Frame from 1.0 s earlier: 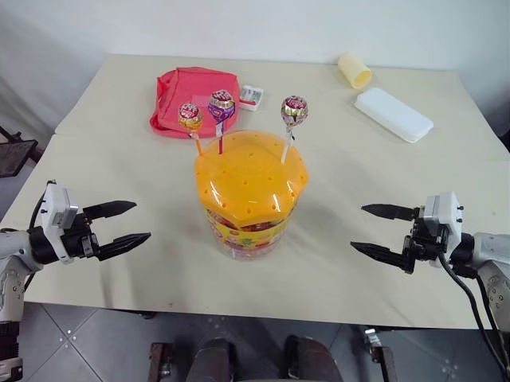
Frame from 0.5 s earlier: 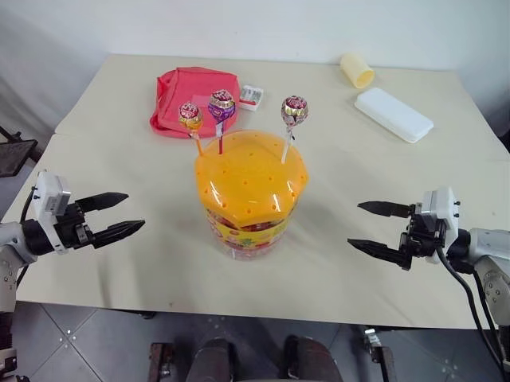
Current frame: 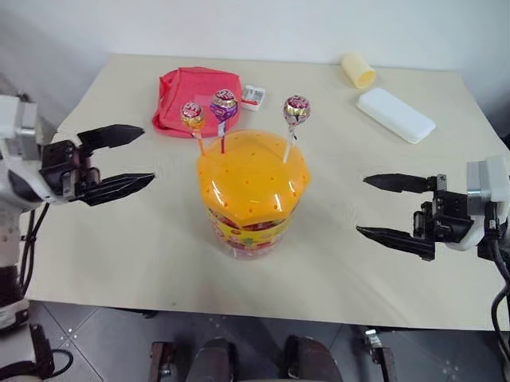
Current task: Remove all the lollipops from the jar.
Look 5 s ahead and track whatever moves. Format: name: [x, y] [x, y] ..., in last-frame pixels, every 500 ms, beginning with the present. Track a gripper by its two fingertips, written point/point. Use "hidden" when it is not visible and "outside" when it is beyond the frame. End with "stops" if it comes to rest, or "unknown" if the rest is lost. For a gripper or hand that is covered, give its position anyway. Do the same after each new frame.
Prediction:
orange lollipop: [192, 125] [192, 125] [198, 123] [174, 27] [80, 147] [71, 206] [74, 205] [75, 205] hidden hidden hidden
purple lollipop: [222, 116] [222, 116] [222, 116] [222, 116] [222, 116] [222, 116] [222, 116] [222, 116] [227, 113] [202, 127] [155, 153]
left gripper: [145, 131]/[155, 175] [196, 124]/[197, 168] [201, 133]/[206, 141] [178, 36]/[186, 43] [84, 157]/[82, 160] [81, 196]/[89, 204] [106, 160]/[134, 178] [185, 90]/[194, 136] [229, 105]/[232, 138] [209, 132]/[209, 150] [160, 162]/[159, 171]
right gripper: [363, 180]/[355, 228] [360, 158]/[349, 211] [360, 158]/[347, 209] [363, 154]/[350, 206] [350, 147]/[343, 199] [340, 146]/[334, 196] [348, 146]/[339, 196] [367, 143]/[356, 200] [382, 145]/[365, 204] [382, 141]/[365, 199] [372, 136]/[359, 191]

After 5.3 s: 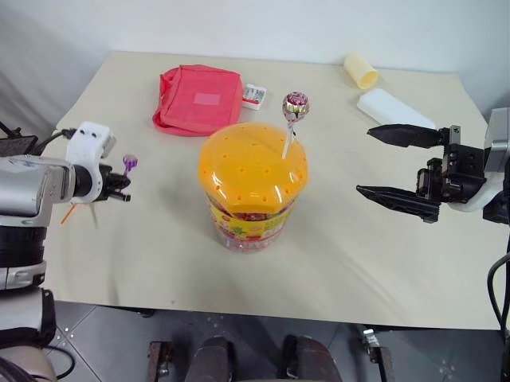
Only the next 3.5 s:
orange lollipop: [75, 205] [75, 205] [75, 205] [68, 209] [64, 212] hidden [64, 212] hidden
purple lollipop: [127, 169] [124, 198] [123, 206] [118, 209] stops
pink lollipop with white stick: [293, 119] [293, 119] [293, 119] [286, 119] [284, 99] [336, 79] [390, 157] [391, 206]
left gripper: [130, 180]/[128, 184] [107, 183]/[132, 198] [133, 137]/[161, 156] [149, 141]/[160, 178] [156, 143]/[158, 190] [143, 151]/[144, 196] [128, 163]/[133, 201] [123, 168]/[136, 198]
right gripper: [367, 132]/[355, 187] [365, 135]/[356, 189] [365, 119]/[353, 174] [301, 121]/[294, 156] [264, 106]/[261, 121] [319, 88]/[317, 93] [382, 161]/[379, 165] [402, 201]/[382, 210]

